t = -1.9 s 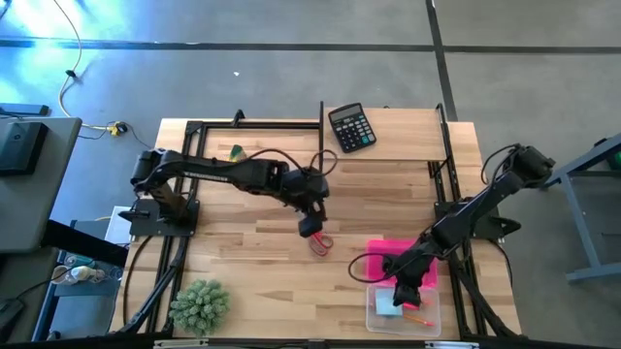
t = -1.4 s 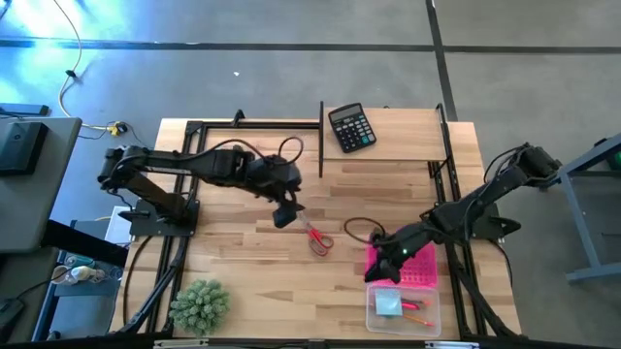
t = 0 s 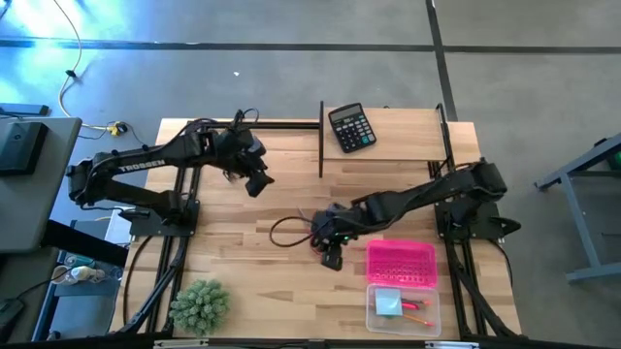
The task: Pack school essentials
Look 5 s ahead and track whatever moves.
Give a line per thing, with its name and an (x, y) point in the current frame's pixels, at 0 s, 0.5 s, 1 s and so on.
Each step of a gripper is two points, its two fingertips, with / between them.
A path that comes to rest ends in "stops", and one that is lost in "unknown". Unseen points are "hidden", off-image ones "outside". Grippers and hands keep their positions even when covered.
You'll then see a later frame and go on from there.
red-handled scissors: (315, 234) (315, 234) (315, 234) (315, 234) (313, 234) (311, 232) (312, 228) (314, 224) (325, 221) (345, 227) (367, 234)
robot's left gripper: (267, 169)/(273, 181) (257, 162)/(265, 173) (253, 159)/(261, 171) (252, 159)/(259, 172) (251, 157)/(258, 170) (251, 157)/(258, 170) (251, 158)/(258, 171) stops
robot's right gripper: (317, 250)/(319, 239) (311, 257)/(314, 249) (312, 260)/(315, 251) (314, 257)/(318, 249) (319, 254)/(321, 250) (321, 252)/(321, 252) (321, 259)/(321, 259) (318, 249)/(318, 249) (329, 238)/(329, 238) (358, 246)/(358, 245) (381, 252)/(381, 252)

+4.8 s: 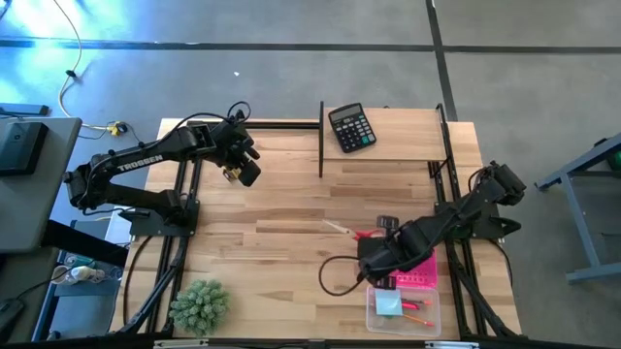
red-handled scissors: (358, 235) (382, 233) (400, 250) (404, 278) (405, 303) stops
robot's left gripper: (249, 161)/(258, 171) (249, 162)/(259, 171) (249, 161)/(259, 171) (249, 162)/(259, 170) (248, 162)/(260, 170) (248, 163)/(260, 170) (248, 163)/(260, 170) (248, 163)/(260, 170) (248, 161)/(259, 169) (240, 152)/(252, 159) (226, 146)/(240, 153)
robot's right gripper: (374, 254)/(374, 253) (397, 250)/(397, 249) (413, 265)/(413, 264) (426, 295)/(426, 295) (427, 326)/(427, 326) (428, 321)/(428, 321) (426, 321)/(425, 314) (420, 319)/(419, 311) (399, 304)/(400, 297) (373, 276)/(377, 271) (347, 240)/(351, 236)

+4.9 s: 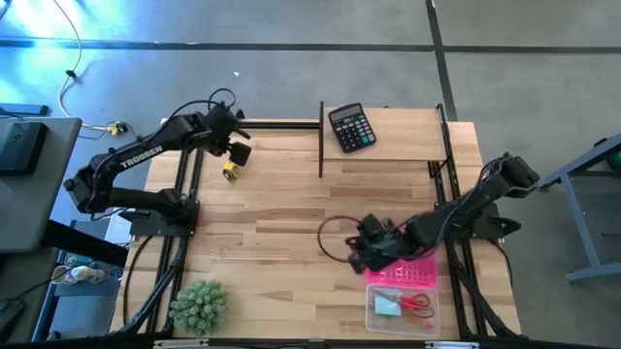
yellow and green crayon box: (234, 163) (234, 163) (234, 163) (234, 163) (234, 163) (236, 165) (256, 181) (275, 204) (294, 226) (306, 234) (310, 229)
robot's left gripper: (227, 147)/(240, 153) (228, 151)/(241, 158) (227, 154)/(241, 159) (229, 159)/(241, 163) (232, 162)/(240, 166) (235, 165)/(240, 167) (253, 181)/(256, 184) (273, 205)/(273, 209) (286, 231)/(283, 236) (299, 232)/(296, 237) (304, 227)/(302, 233)
robot's right gripper: (351, 248)/(356, 243) (339, 219)/(343, 214) (335, 209)/(338, 203) (343, 195)/(347, 189) (342, 191)/(346, 185) (342, 191)/(346, 185) (339, 208)/(342, 202) (317, 217)/(320, 212) (310, 221)/(314, 209) (314, 233)/(315, 220) (314, 229)/(315, 220)

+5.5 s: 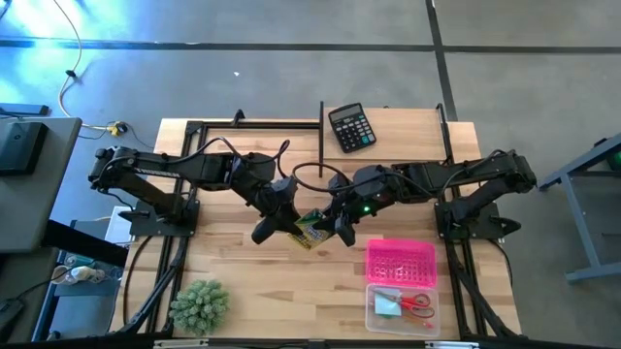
yellow and green crayon box: (311, 230) (320, 233) (343, 223) (364, 201) (374, 200) (386, 227) (401, 263) (412, 267) (407, 288) (404, 297) (394, 302)
robot's left gripper: (305, 227)/(303, 232) (306, 224)/(301, 236) (308, 217)/(302, 231) (331, 212)/(327, 228) (334, 209)/(332, 224) (319, 191)/(318, 207) (317, 179)/(318, 194) stops
robot's right gripper: (314, 227)/(315, 223) (316, 229)/(317, 225) (344, 222)/(346, 218) (368, 202)/(371, 198) (377, 190)/(379, 186) (386, 227)/(388, 223) (401, 260)/(404, 255) (412, 265)/(415, 261) (408, 282)/(409, 279) (407, 290)/(407, 288) (397, 296)/(398, 294)

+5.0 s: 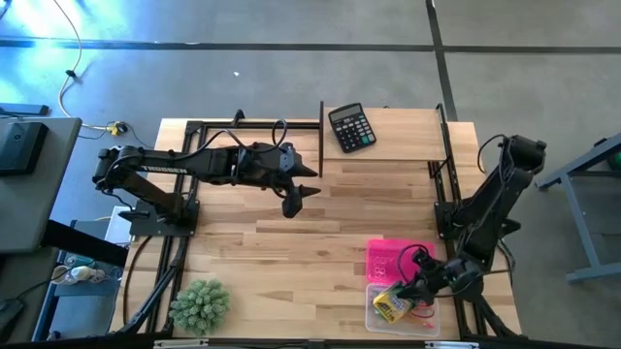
yellow and green crayon box: (394, 302) (391, 306) (394, 308) (397, 312) stops
robot's left gripper: (318, 176)/(320, 190) (318, 176)/(320, 191) (318, 176)/(320, 191) (318, 176)/(320, 191) (318, 176)/(320, 191) (318, 176)/(320, 191) (318, 176)/(320, 191) (315, 171)/(318, 184) (299, 157)/(302, 170) (292, 153)/(296, 167) (290, 153)/(293, 167)
robot's right gripper: (397, 296)/(398, 294) (394, 300)/(395, 298) (396, 302)/(398, 300) (396, 301)/(399, 298) (397, 303)/(403, 300) (396, 299)/(400, 296) (402, 313)/(407, 306) (385, 273)/(394, 268) (363, 271)/(371, 268) (361, 270)/(371, 269) (359, 271)/(363, 270)

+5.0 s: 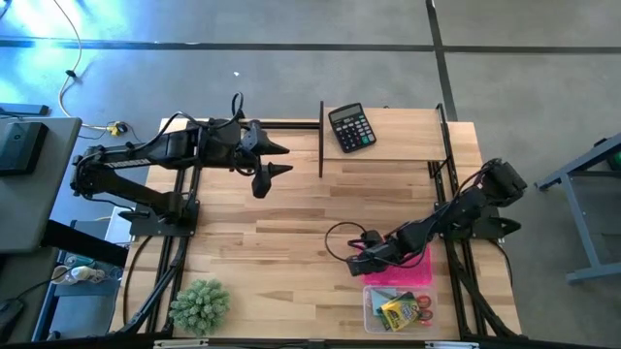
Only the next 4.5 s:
red-handled scissors: (404, 303) (381, 288) (358, 272) (331, 263) stops
yellow and green crayon box: (399, 311) (376, 295) (354, 279) (327, 271) stops
clear pencil case with pink lid: (399, 287) (376, 271) (354, 255) (327, 247) stops
blue sticky note pad: (384, 302) (362, 285) (339, 269) (313, 261) stops
robot's left gripper: (290, 153)/(293, 167) (282, 151)/(285, 165) (260, 138)/(263, 154) (250, 137)/(252, 153) (240, 137)/(242, 153) (234, 147)/(236, 162) (237, 172)/(238, 185) (264, 209)/(263, 224) (283, 241)/(283, 256) (291, 270)/(292, 285)
robot's right gripper: (359, 271)/(363, 270) (353, 258)/(354, 258) (327, 235)/(327, 235) (290, 230)/(290, 230) (283, 231)/(291, 232) (279, 220)/(287, 222) (304, 212)/(313, 210) (330, 220)/(337, 214) (335, 224)/(341, 215) (333, 238)/(338, 229)

